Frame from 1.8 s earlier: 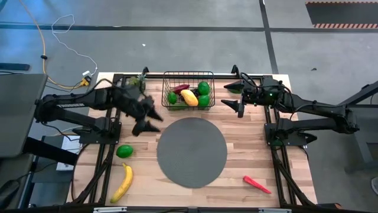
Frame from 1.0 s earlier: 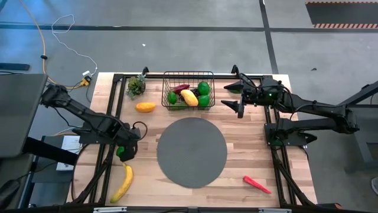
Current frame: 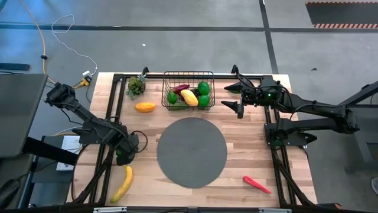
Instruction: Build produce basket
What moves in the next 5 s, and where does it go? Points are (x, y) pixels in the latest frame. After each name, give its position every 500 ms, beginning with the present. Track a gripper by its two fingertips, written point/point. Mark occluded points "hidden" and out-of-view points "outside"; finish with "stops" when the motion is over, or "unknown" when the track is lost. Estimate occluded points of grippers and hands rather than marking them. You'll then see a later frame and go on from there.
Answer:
green lime: (125, 151) (125, 151) (125, 151) (136, 145) (154, 126) (172, 102) (175, 98) (177, 95) (180, 91) (180, 86) (179, 85)
robot's left gripper: (125, 144)/(127, 156) (126, 143)/(128, 155) (126, 143)/(128, 154) (129, 143)/(131, 154) (160, 122)/(162, 133) (175, 91)/(176, 102) (176, 93)/(177, 102) (176, 93)/(177, 102) (180, 80)/(186, 87) (179, 75)/(186, 81) (177, 79)/(184, 85)

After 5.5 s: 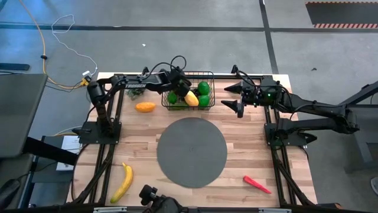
robot's left gripper: (175, 78)/(182, 84) (175, 77)/(184, 84) (173, 71)/(183, 80) (176, 72)/(183, 82) (171, 97)/(172, 110) stops
robot's right gripper: (221, 101)/(224, 90) (221, 101)/(224, 90) (221, 101)/(224, 90) (221, 101)/(224, 90) (221, 104)/(223, 92) (221, 104)/(223, 92) (221, 104)/(223, 92) (224, 121)/(223, 114) (250, 171)/(254, 164) (253, 181)/(260, 172) (249, 188)/(258, 180)

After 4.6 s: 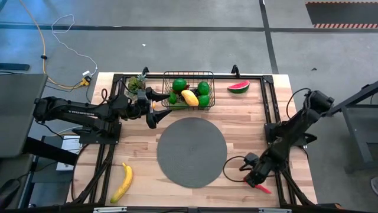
red chili pepper: (256, 185) (256, 185) (258, 184) (253, 173) (229, 138) (217, 118) (213, 109) (209, 99) (195, 80) (189, 79) (189, 81)
robot's right gripper: (251, 182)/(259, 173) (250, 188)/(258, 179) (254, 182)/(258, 178) (257, 176)/(258, 174) (227, 147)/(227, 145) (209, 109)/(209, 106) (209, 106)/(209, 103) (208, 103)/(208, 100) (192, 80)/(193, 78) (188, 79)/(189, 76) (190, 82)/(191, 74)

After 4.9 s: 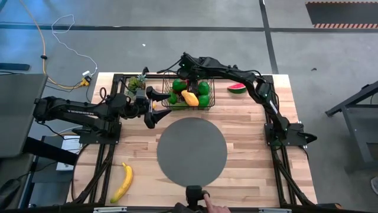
robot's left gripper: (171, 96)/(171, 110) (171, 96)/(171, 110) (171, 95)/(172, 109) (171, 96)/(172, 110) (171, 96)/(172, 110) (171, 96)/(172, 110) (171, 99)/(174, 109) (141, 144)/(152, 150) (118, 173)/(133, 177) (120, 179)/(134, 184) (122, 180)/(133, 184)
robot's right gripper: (190, 82)/(190, 75) (199, 90)/(200, 82) (212, 105)/(214, 97) (219, 113)/(219, 104) stops

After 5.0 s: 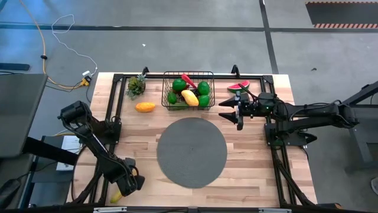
yellow banana: (125, 185) (125, 185) (141, 166) (161, 122) (174, 97) (177, 100) (178, 101) (182, 88) (183, 86) (181, 91) (180, 94)
robot's left gripper: (122, 180)/(133, 184) (125, 181)/(131, 184) (142, 166)/(146, 169) (173, 108)/(174, 113) (181, 103)/(180, 108) (181, 104)/(181, 109) (181, 104)/(181, 109) (187, 87)/(189, 91) (186, 87)/(188, 91) (181, 91)/(185, 97) (178, 80)/(183, 87)
robot's right gripper: (218, 113)/(219, 105) (218, 113)/(219, 104) (218, 113)/(219, 105) (218, 112)/(219, 104) (220, 106)/(220, 98) stops

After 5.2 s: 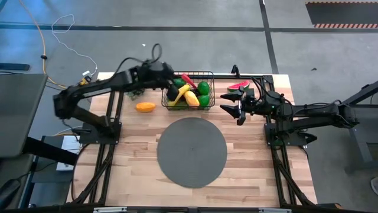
robot's left gripper: (179, 77)/(183, 85) (172, 98)/(174, 106) (171, 105)/(172, 115) (171, 105)/(172, 114) (169, 99)/(172, 107) (149, 95)/(153, 104) (144, 98)/(148, 109) (145, 102)/(146, 113) (146, 103)/(147, 114) (146, 106)/(147, 114) (148, 100)/(149, 108)

